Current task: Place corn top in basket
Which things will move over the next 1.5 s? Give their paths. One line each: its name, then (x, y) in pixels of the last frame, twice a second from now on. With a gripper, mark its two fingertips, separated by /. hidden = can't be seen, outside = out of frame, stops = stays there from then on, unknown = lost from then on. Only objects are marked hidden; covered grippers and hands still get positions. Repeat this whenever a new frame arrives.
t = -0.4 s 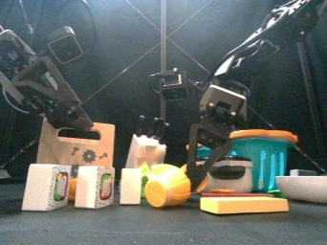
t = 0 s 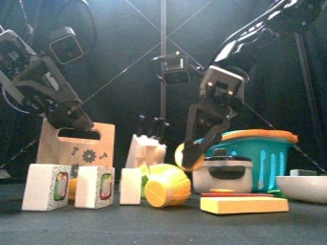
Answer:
yellow toy corn top: (189, 157) (191, 106) hidden hidden
left gripper: (93, 127)/(88, 129) (93, 127)/(88, 129) (97, 134)/(92, 135) (99, 138)/(94, 138)
right gripper: (186, 168)/(193, 165) (188, 112)/(196, 109) (219, 143)/(228, 142) (238, 161)/(247, 161)

